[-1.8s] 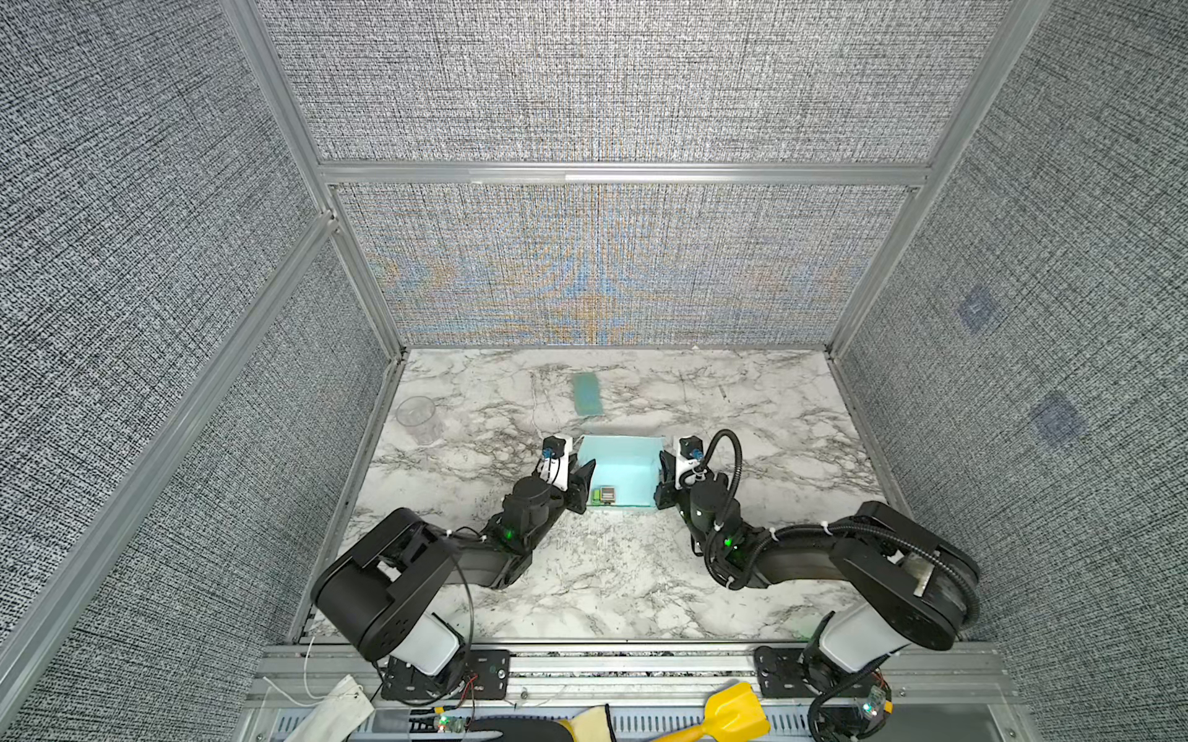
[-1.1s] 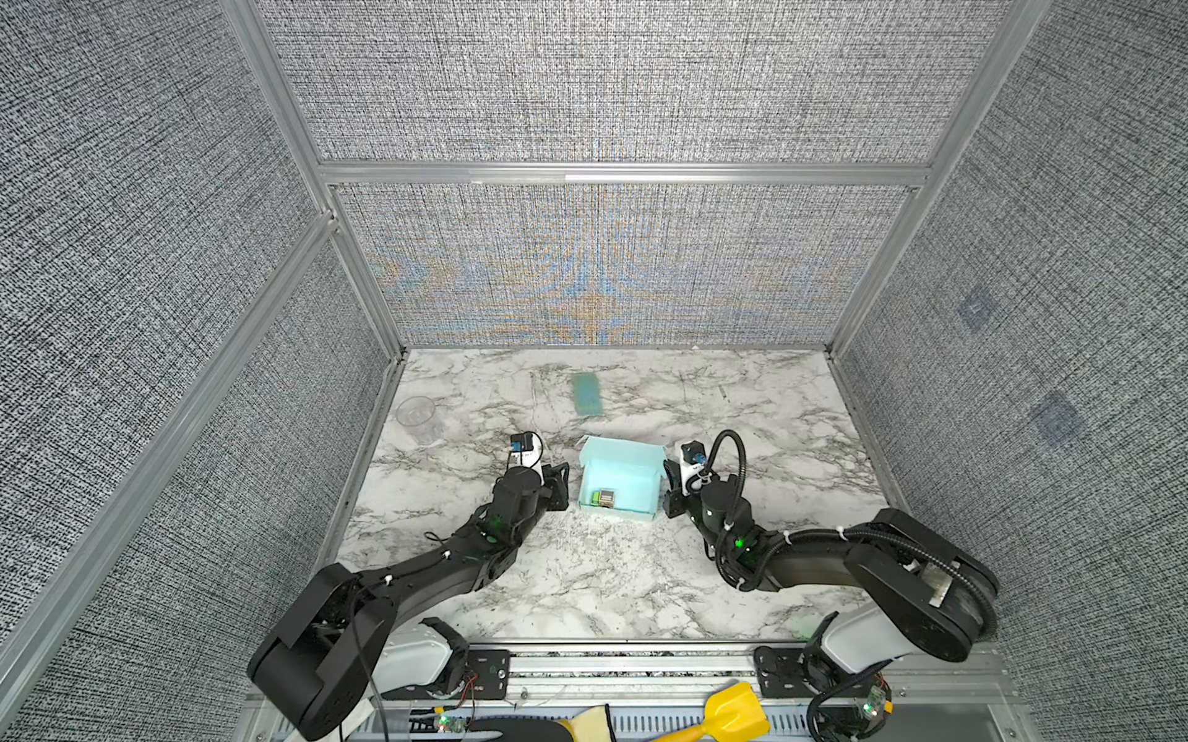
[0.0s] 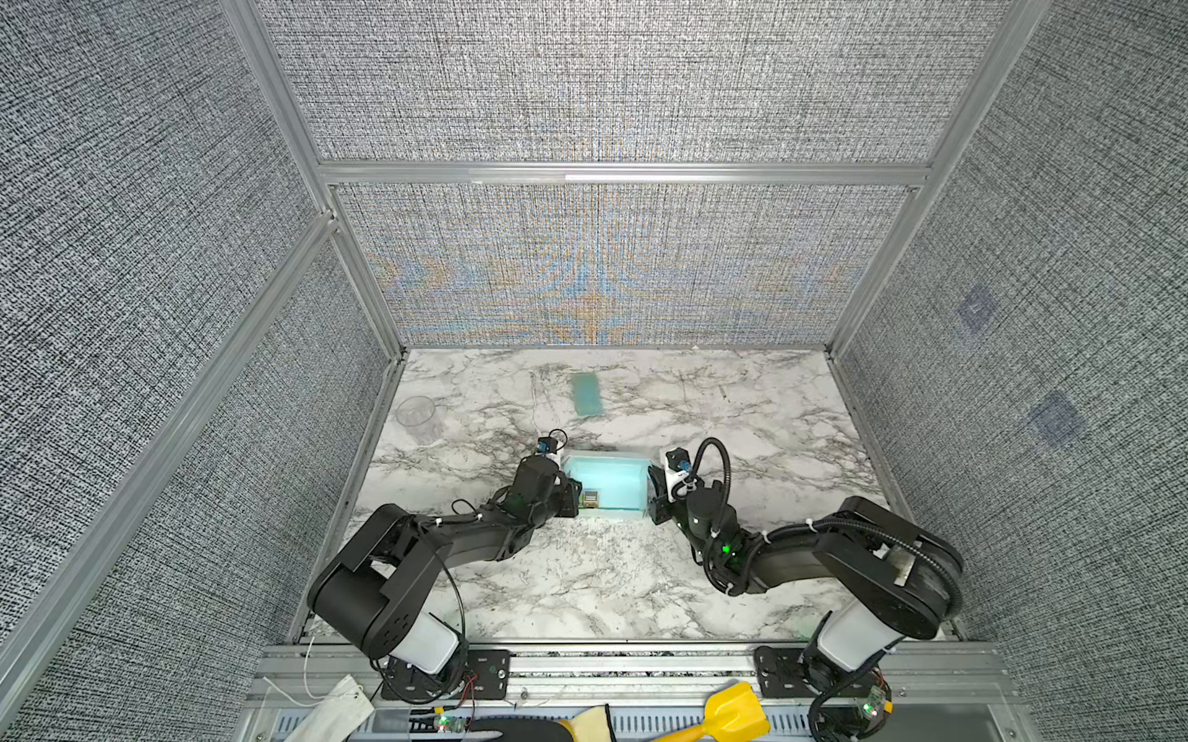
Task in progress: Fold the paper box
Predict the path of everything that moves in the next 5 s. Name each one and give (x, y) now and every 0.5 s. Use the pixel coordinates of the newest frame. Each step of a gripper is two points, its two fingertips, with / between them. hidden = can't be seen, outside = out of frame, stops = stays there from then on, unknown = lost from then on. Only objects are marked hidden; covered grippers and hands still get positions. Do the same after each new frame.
robot's left gripper: (569, 486)/(581, 487) (568, 492)/(583, 493) (546, 490)/(562, 490) (540, 469)/(555, 466) (558, 469)/(570, 467) (561, 476)/(573, 475) (564, 486)/(576, 486) (557, 493)/(568, 492) (550, 492)/(560, 490) (557, 473)/(567, 472) (573, 484)/(582, 483)
robot's right gripper: (650, 469)/(651, 469) (649, 459)/(650, 459) (652, 451)/(653, 451) (650, 450)/(651, 450) (645, 448)/(646, 448) (643, 461)/(644, 460) (647, 476)/(647, 475) (647, 484)/(648, 484) (647, 485)/(647, 484) (644, 484)/(644, 484) (632, 499)/(652, 488)

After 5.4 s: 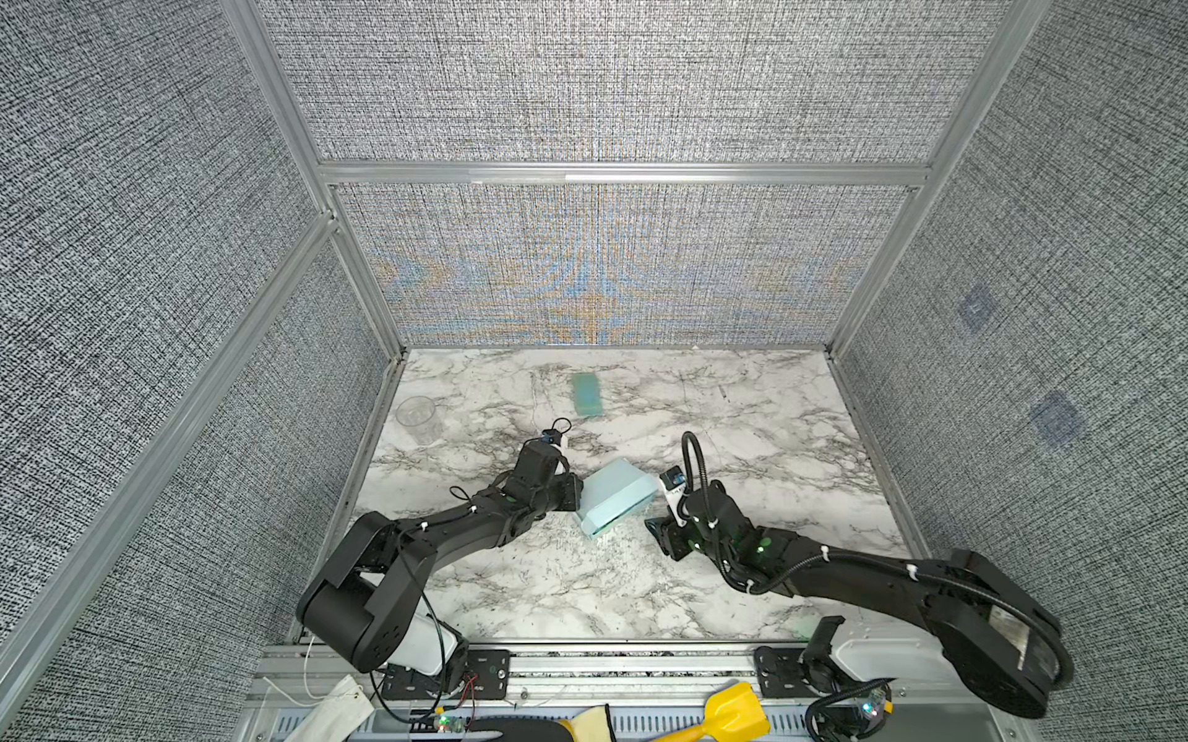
robot's left gripper: (573, 485)/(583, 485) (576, 487)/(585, 487) (578, 486)/(587, 486) (583, 461)/(598, 462) (552, 505)/(566, 504) (564, 527)/(575, 526) (579, 491)/(589, 491) (555, 492)/(571, 491) (580, 505)/(595, 504) (588, 503)/(603, 503) (592, 496)/(608, 496)
robot's right gripper: (647, 522)/(668, 509) (639, 487)/(659, 477) (636, 519)/(652, 512) (649, 478)/(667, 473) (649, 470)/(667, 467) (655, 462)/(675, 462) (662, 487)/(683, 487) (676, 483)/(697, 484) (653, 505)/(676, 507) (643, 501)/(665, 503) (643, 497)/(665, 499)

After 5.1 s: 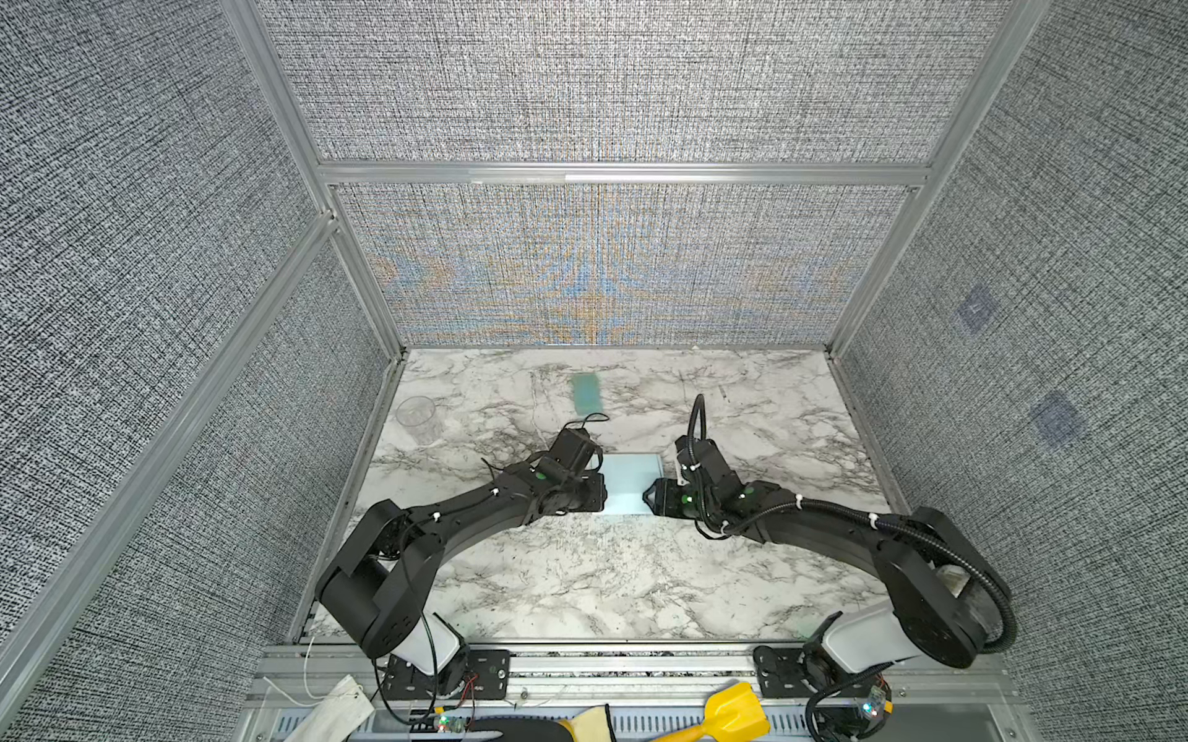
robot's left gripper: (592, 496)/(607, 496) (593, 502)/(609, 501) (595, 512)/(610, 511) (582, 511)/(603, 510) (575, 529)/(601, 525) (583, 522)/(607, 518) (588, 520)/(610, 517) (594, 516)/(615, 513) (597, 519)/(618, 516) (598, 528)/(620, 524) (598, 532)/(619, 530)

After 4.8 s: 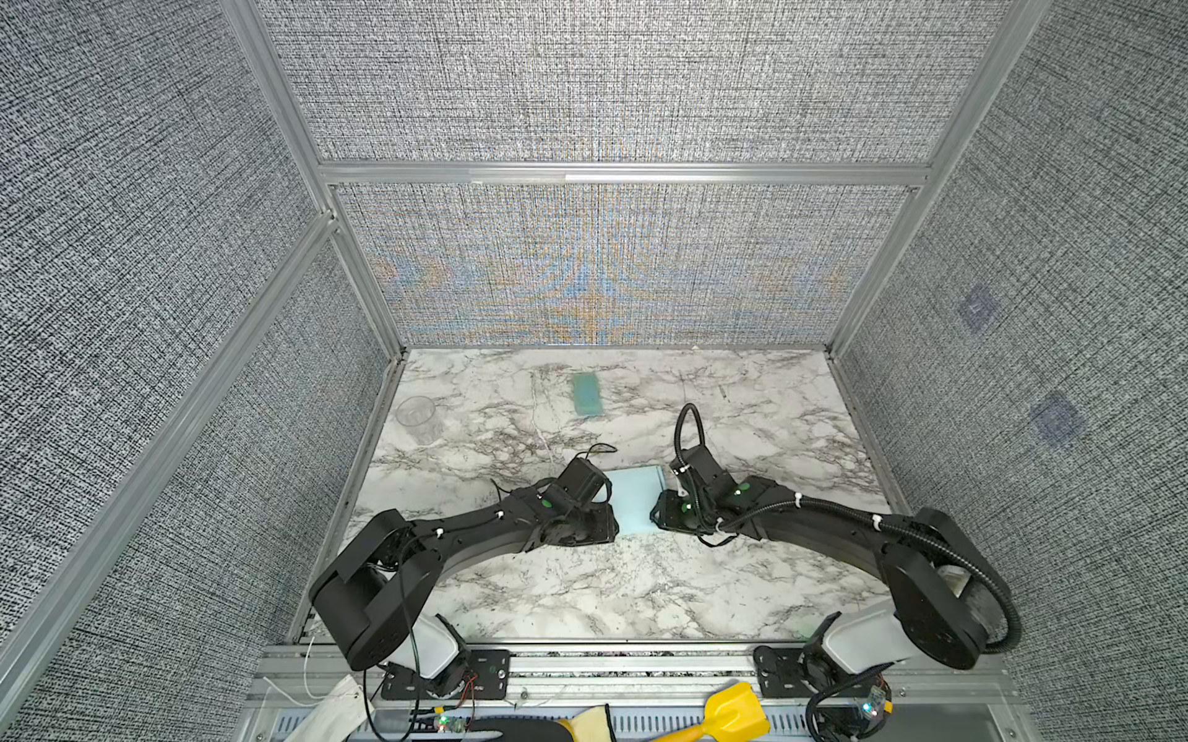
robot's left gripper: (597, 533)/(618, 530) (597, 533)/(618, 531) (596, 531)/(617, 529) (595, 525)/(617, 524) (587, 526)/(611, 525) (587, 507)/(609, 506) (601, 476)/(623, 478) (606, 482)/(626, 486) stops

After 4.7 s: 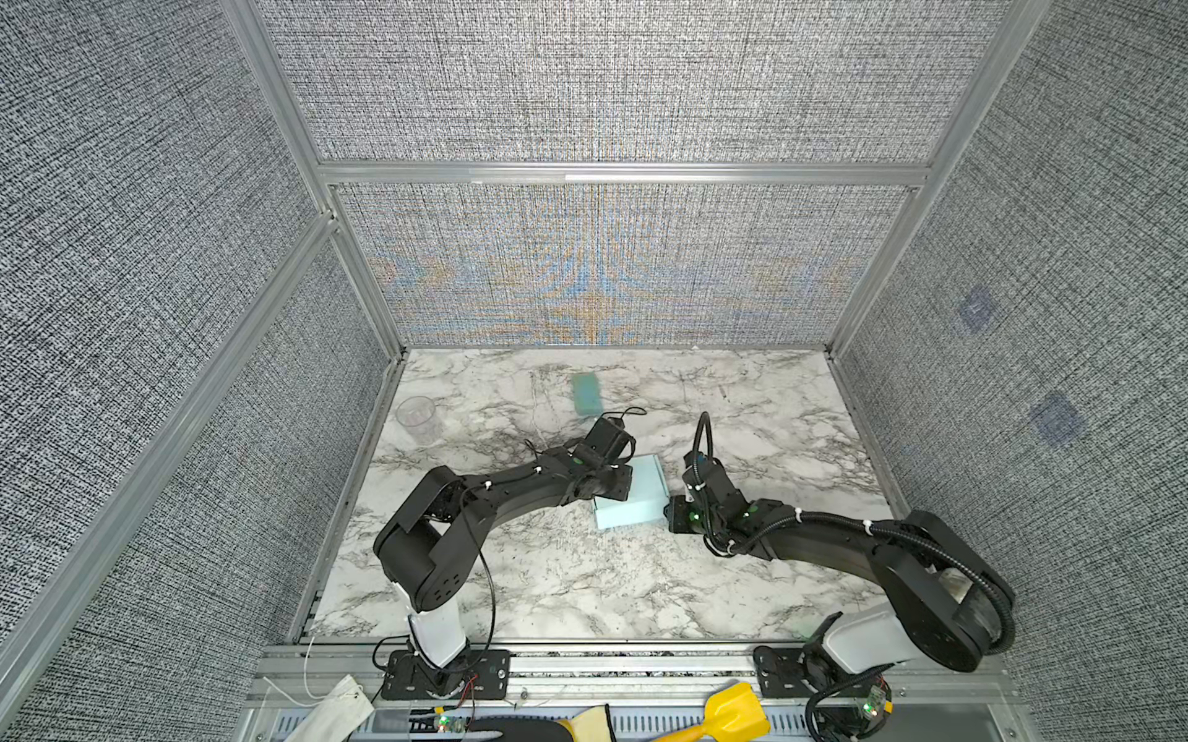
robot's left gripper: (610, 481)/(630, 485) (611, 481)/(631, 485) (615, 461)/(637, 465) (587, 457)/(609, 460) (585, 466)/(606, 469) (587, 477)/(607, 480) (593, 488)/(613, 492) (571, 475)/(590, 476) (577, 488)/(596, 489) (582, 491)/(601, 494) (579, 479)/(598, 481)
robot's right gripper: (666, 510)/(671, 510) (667, 507)/(672, 507) (676, 506)/(681, 506) (674, 512)/(679, 513) (671, 507)/(675, 508) (670, 495)/(674, 496) (669, 486)/(674, 487) (679, 502)/(683, 504) (653, 510)/(658, 512) (648, 505)/(653, 507) (689, 484)/(694, 486)

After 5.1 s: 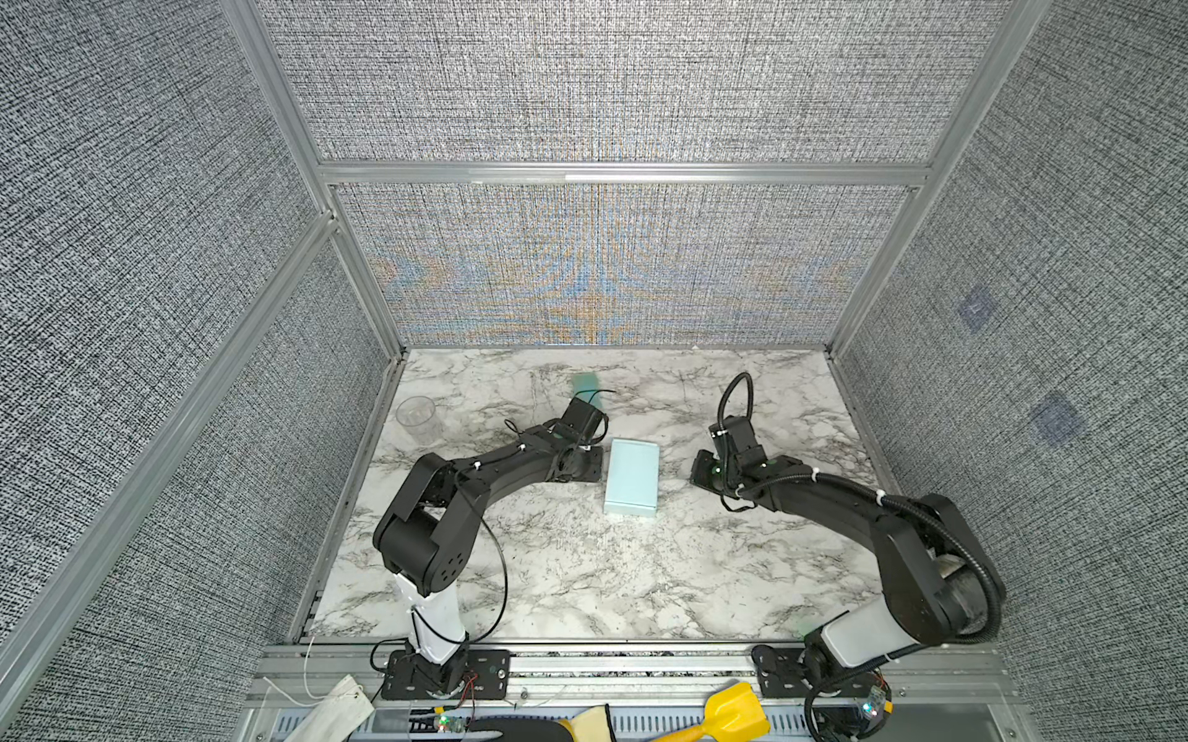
robot's left gripper: (579, 468)/(598, 469) (585, 460)/(603, 462) (594, 464)/(612, 465) (590, 446)/(611, 446) (545, 415)/(576, 413) (490, 413)/(540, 412) (440, 454)/(496, 449) (403, 471)/(454, 460) (423, 463)/(469, 457) (427, 455)/(475, 451) (428, 453)/(475, 449)
robot's right gripper: (694, 472)/(699, 473) (676, 461)/(680, 463) (658, 453)/(663, 455) (669, 439)/(674, 441) (731, 411)/(759, 420) (771, 419)/(818, 430) (773, 452)/(820, 460) (771, 458)/(817, 463) (777, 457)/(822, 465) (777, 447)/(820, 454) (767, 446)/(811, 451)

